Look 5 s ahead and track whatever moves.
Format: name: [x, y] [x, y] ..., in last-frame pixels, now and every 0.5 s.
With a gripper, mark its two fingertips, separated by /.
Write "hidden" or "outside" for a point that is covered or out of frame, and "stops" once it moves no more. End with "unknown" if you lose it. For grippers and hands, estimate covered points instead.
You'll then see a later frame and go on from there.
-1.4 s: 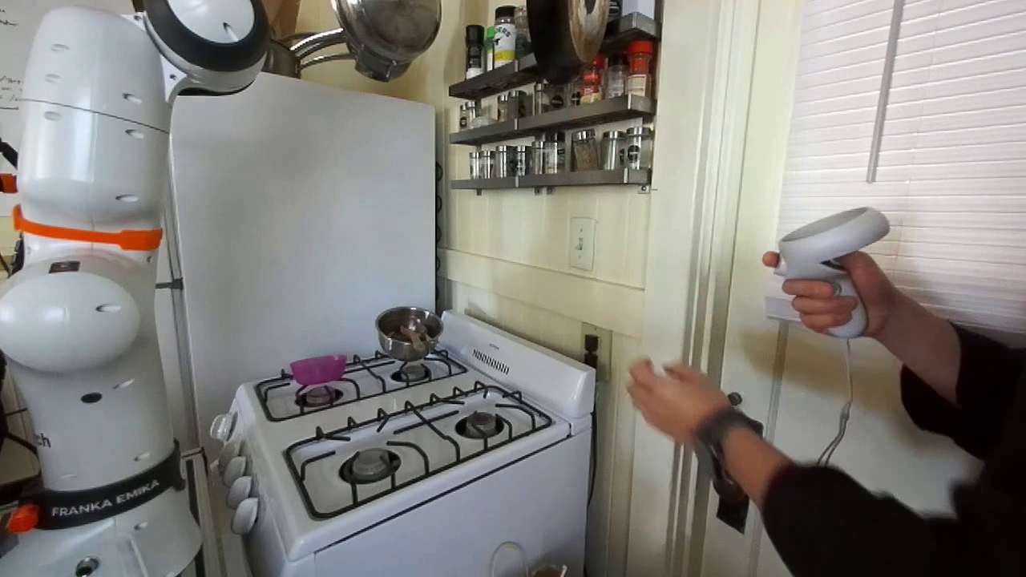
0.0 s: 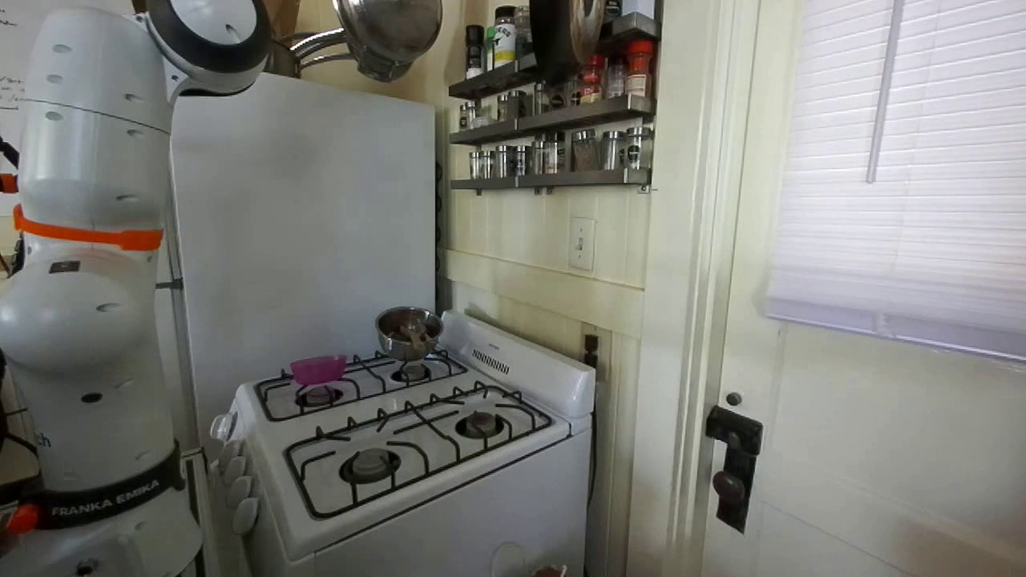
black frying pan with worn base: [564, 19] [564, 19] [564, 19] [564, 19] [564, 19] [554, 19] [542, 19] [528, 20] [522, 21] [533, 17] [544, 13]

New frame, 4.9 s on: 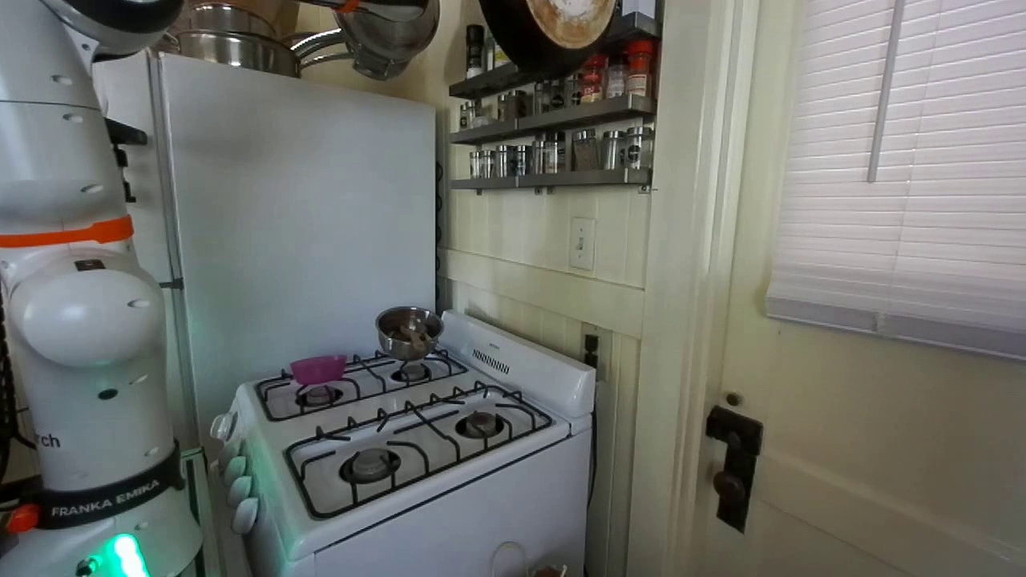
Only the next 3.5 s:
black frying pan with worn base: [548, 13] [532, 16] [531, 19] [537, 17] [527, 14] [530, 14] stops
gripper: outside outside outside outside [399, 3]/outside [393, 16]/outside [384, 24]/outside [354, 54]/[373, 18]

